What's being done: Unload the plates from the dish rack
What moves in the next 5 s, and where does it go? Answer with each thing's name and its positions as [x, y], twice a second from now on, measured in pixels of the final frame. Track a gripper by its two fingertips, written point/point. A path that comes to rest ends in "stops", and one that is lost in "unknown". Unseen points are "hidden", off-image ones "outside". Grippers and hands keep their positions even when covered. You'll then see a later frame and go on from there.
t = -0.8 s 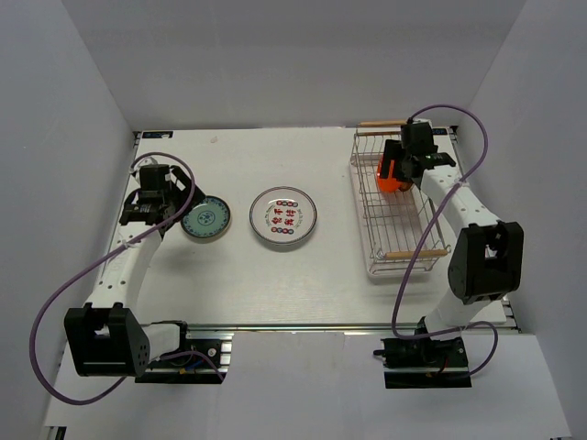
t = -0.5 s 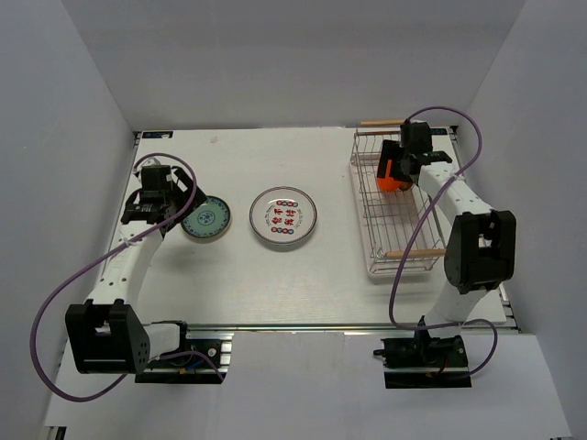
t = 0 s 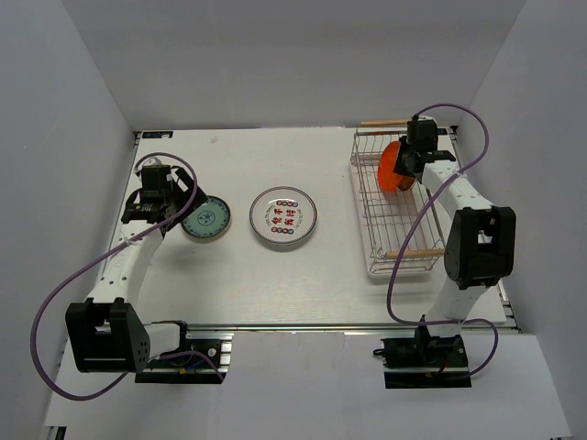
orange plate: [391, 167] [384, 159] [378, 150] [306, 191] [270, 210] [241, 200] [208, 206] [205, 213] stops
robot's left gripper: [181, 216]/[205, 197] [185, 212]/[209, 194] [207, 207]/[229, 196] [236, 207]/[251, 203] [252, 212]/[254, 211] [233, 204]/[233, 204] [195, 215]/[195, 215] [189, 222]/[190, 221] [178, 239]/[196, 215] [172, 227]/[193, 205] [170, 219]/[192, 197]
robot's right gripper: [398, 168]/[405, 169] [409, 162]/[412, 162] [402, 152]/[404, 152] [316, 195]/[317, 195] [287, 211]/[288, 211] [295, 199]/[317, 199] [349, 177]/[377, 182] [367, 177]/[394, 184] [384, 174]/[412, 183] [404, 161]/[432, 163] [407, 147]/[423, 147]

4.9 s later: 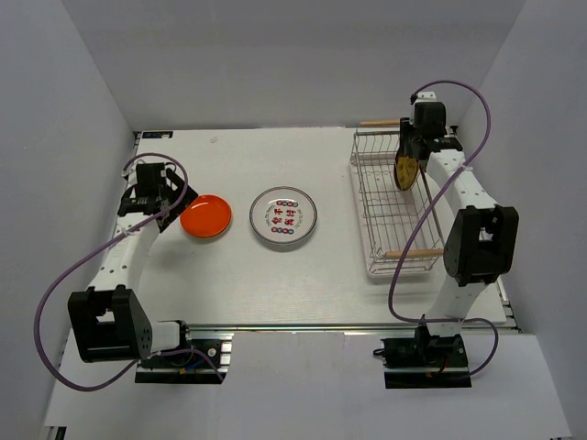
yellow patterned plate: [406, 166] [407, 165] [410, 150] [375, 167] [317, 200] [282, 201] [247, 202] [217, 208] [201, 214] stops
robot's left gripper: [170, 220]/[192, 197] [171, 217]/[193, 195] [179, 207]/[202, 187] [206, 188]/[226, 177] [247, 207]/[264, 201] [269, 217]/[271, 216] [243, 213]/[244, 212] [189, 220]/[190, 219] [184, 223]/[187, 220] [173, 222]/[195, 200] [179, 195]/[206, 187]
robot's right gripper: [407, 147]/[423, 147] [415, 153]/[419, 153] [426, 143]/[428, 143] [397, 153]/[399, 153] [321, 200]/[322, 200] [302, 202]/[303, 202] [310, 195]/[330, 192] [361, 194]/[389, 197] [371, 200]/[399, 203] [375, 199]/[404, 203] [407, 196]/[439, 204]

